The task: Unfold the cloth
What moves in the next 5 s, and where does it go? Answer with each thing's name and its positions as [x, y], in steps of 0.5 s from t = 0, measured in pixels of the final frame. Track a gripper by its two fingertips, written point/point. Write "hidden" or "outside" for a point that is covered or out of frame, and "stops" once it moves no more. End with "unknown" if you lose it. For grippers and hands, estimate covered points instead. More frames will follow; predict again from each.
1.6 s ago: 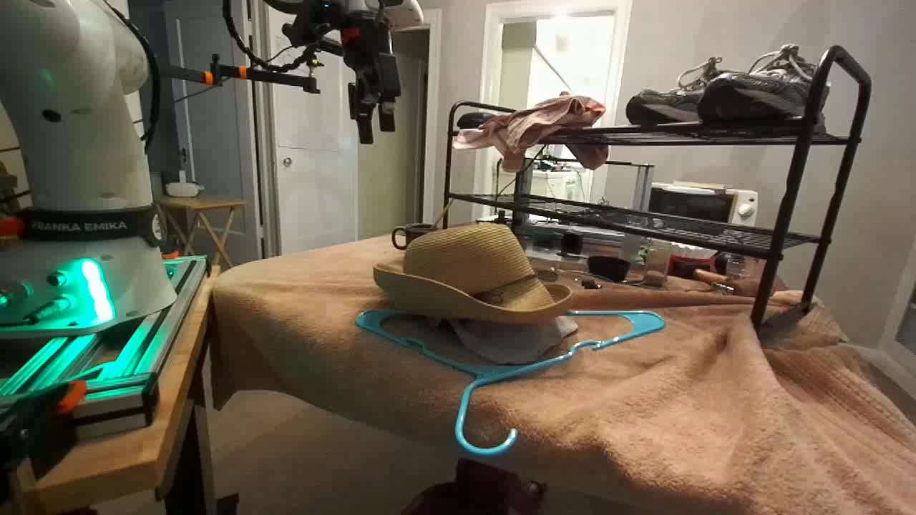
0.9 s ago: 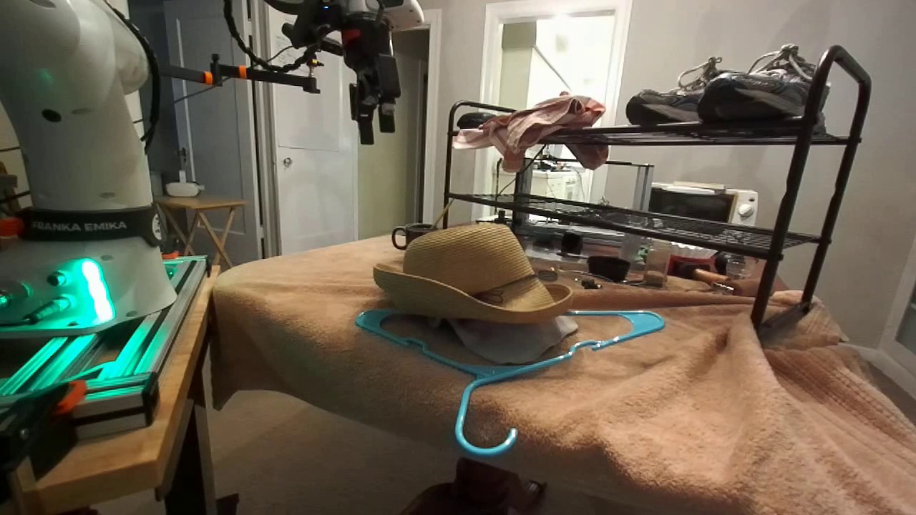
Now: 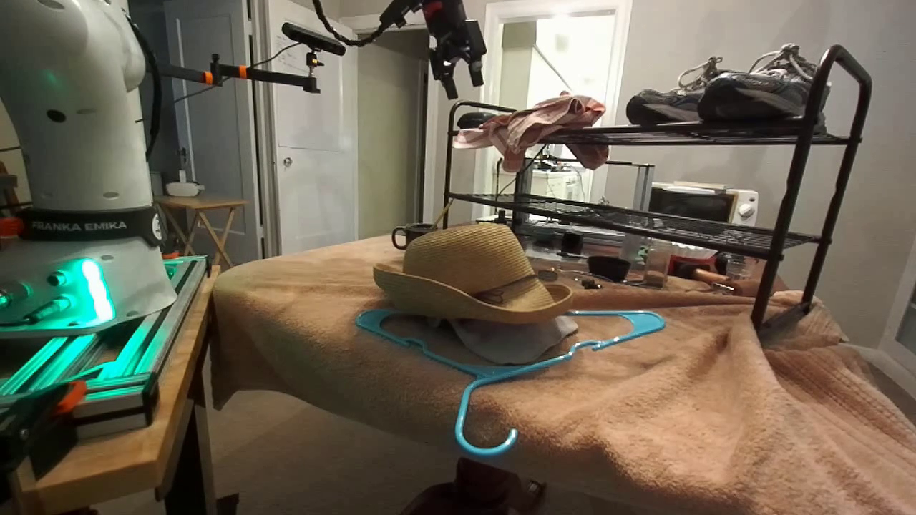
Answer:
pink and white striped cloth: [532, 130] [532, 130] [532, 130] [532, 130] [534, 128] [536, 125] [540, 115] [546, 92] [550, 78] [544, 76] [533, 74]
gripper: [478, 87]/[454, 100] [523, 76]/[497, 87] [542, 84]/[515, 93] [563, 103]/[537, 114] [559, 112]/[546, 118] [549, 109]/[547, 109] [553, 75]/[551, 75] [566, 4]/[564, 4] outside outside outside

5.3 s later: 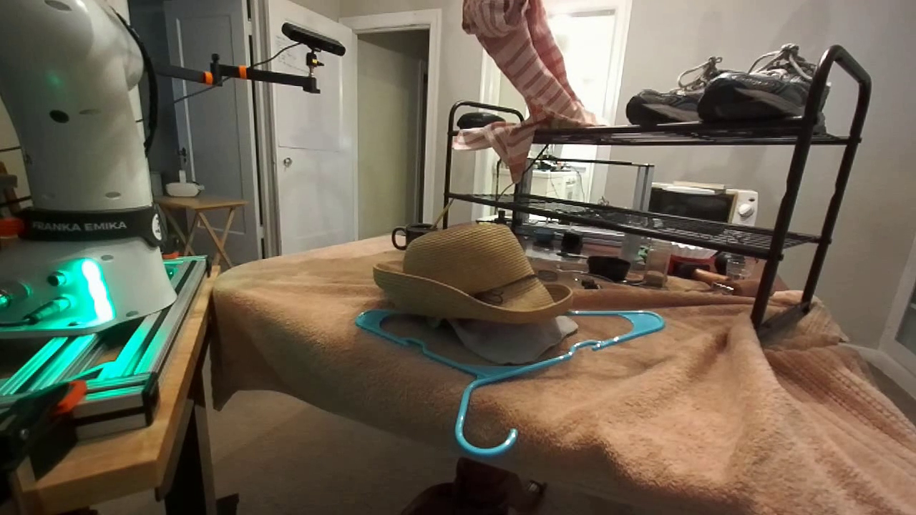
pink and white striped cloth: [525, 73] [509, 85] [502, 115] [499, 149] [516, 178] stops
gripper: outside outside [467, 52]/[465, 53] [457, 111]/[455, 113] [473, 116]/[457, 125] [508, 38]/[480, 62] [516, 38]/[491, 56] [516, 37]/[491, 54] [532, 50]/[516, 64] [559, 60]/[555, 68] [571, 76]/[579, 83]

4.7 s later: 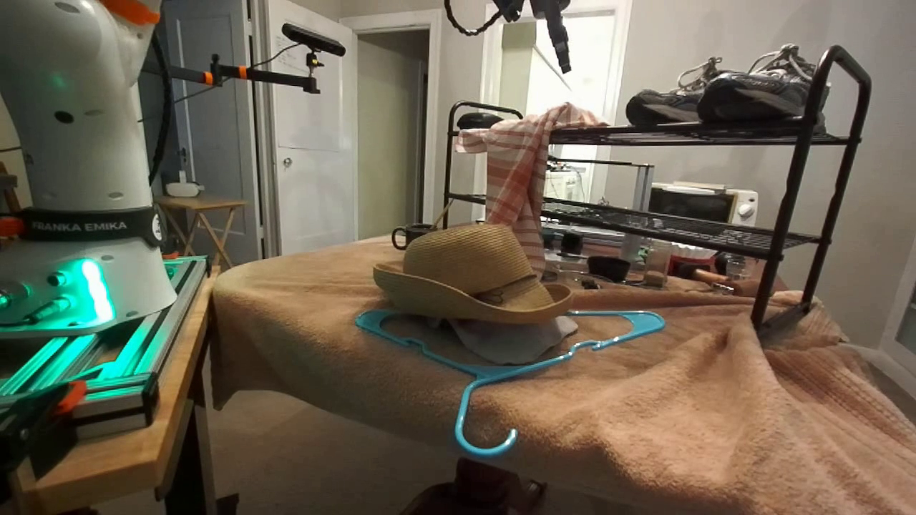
gripper: [566, 64]/[568, 72] [575, 87]/[585, 92] [583, 103]/[596, 105] [581, 115]/[596, 119] [586, 124]/[592, 126] [591, 115]/[592, 115] [591, 87]/[591, 87] [571, 69]/[571, 69] [549, 83]/[549, 83] [533, 105]/[533, 105] [528, 120]/[526, 121]

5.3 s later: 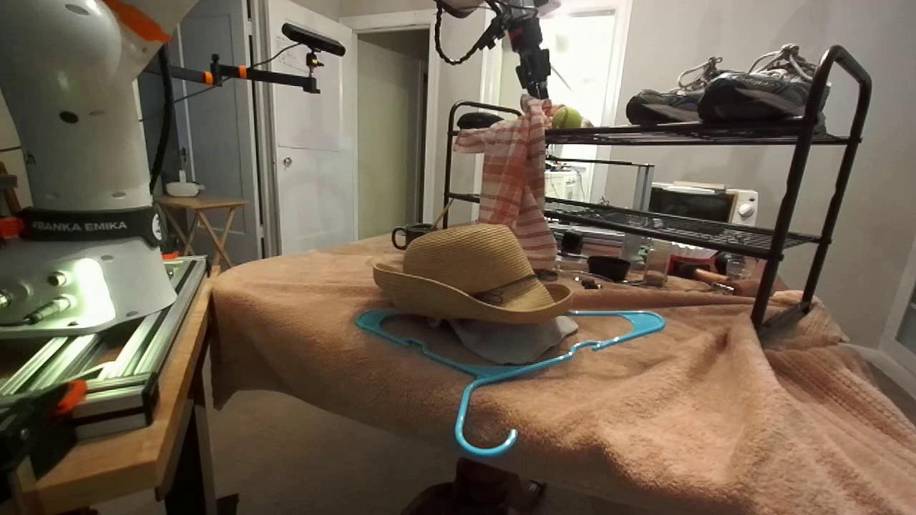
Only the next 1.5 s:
gripper: [545, 99]/[537, 104] [571, 32]/[548, 50] [579, 13]/[549, 36] [563, 18]/[528, 38]

